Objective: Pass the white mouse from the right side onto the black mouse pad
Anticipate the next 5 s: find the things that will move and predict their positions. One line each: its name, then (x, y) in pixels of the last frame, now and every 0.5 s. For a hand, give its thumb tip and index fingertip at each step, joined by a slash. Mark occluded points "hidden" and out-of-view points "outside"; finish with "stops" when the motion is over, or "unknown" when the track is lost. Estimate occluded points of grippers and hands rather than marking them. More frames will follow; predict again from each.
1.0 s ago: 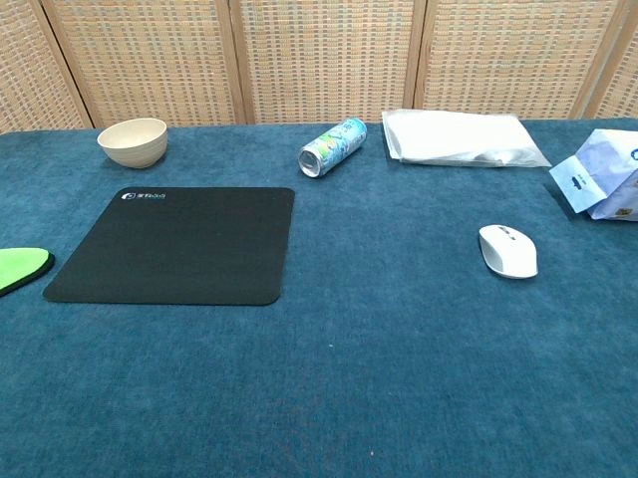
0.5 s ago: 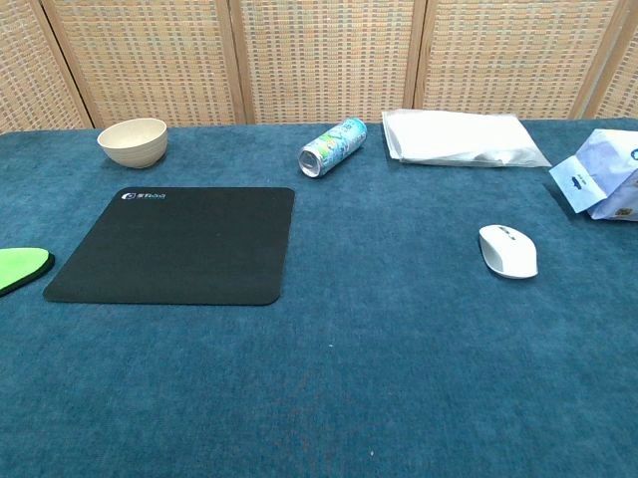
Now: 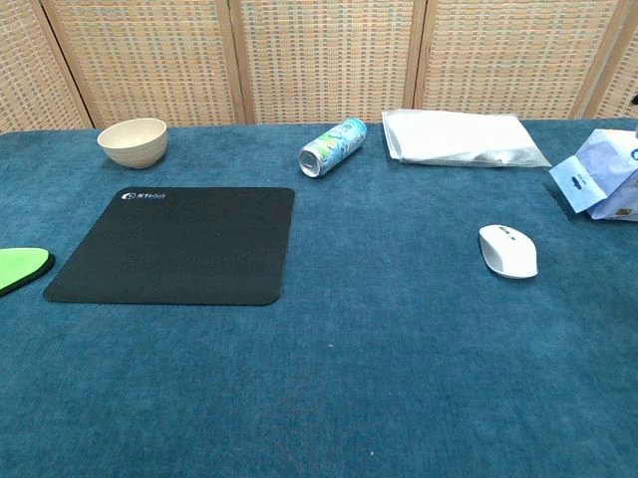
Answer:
white computer mouse: (508, 251) (508, 251) (508, 251) (508, 251) (512, 253) (496, 251) (428, 245) (349, 263) (336, 269) (331, 272) (331, 272)
right robot hand: outside (607, 238)/(538, 198) (548, 256)/(480, 233) (554, 254)/(480, 237) (550, 258)/(486, 251) (526, 255)/(471, 249) (458, 247)/(403, 244) (380, 264)/(317, 260) (371, 265)/(279, 255) (430, 209)/(332, 174) (613, 115)/(549, 32)

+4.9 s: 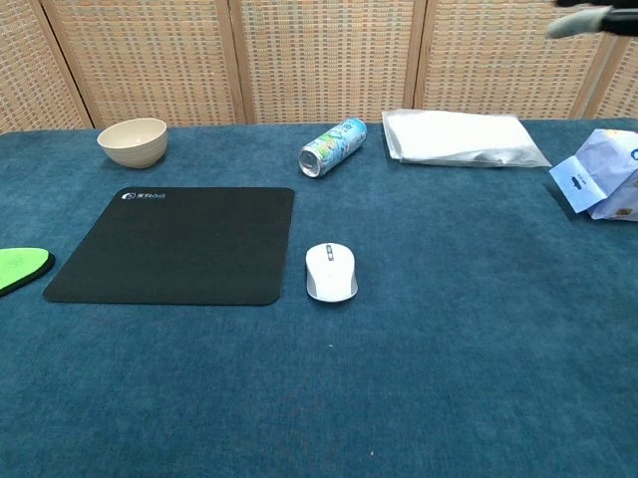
white computer mouse: (331, 272) (331, 272) (331, 272) (330, 272) (326, 272) (317, 271) (233, 239) (165, 223) (164, 233) (166, 240) (166, 241)
left robot hand: outside (4, 213)/(121, 122) (133, 239)/(253, 184) (235, 258)/(349, 232) (272, 268)/(350, 261) (289, 273)/(343, 277) (205, 241)/(259, 243) (137, 225)/(190, 224) (136, 235)/(189, 232) (133, 233)/(226, 224) (124, 160)/(203, 73)

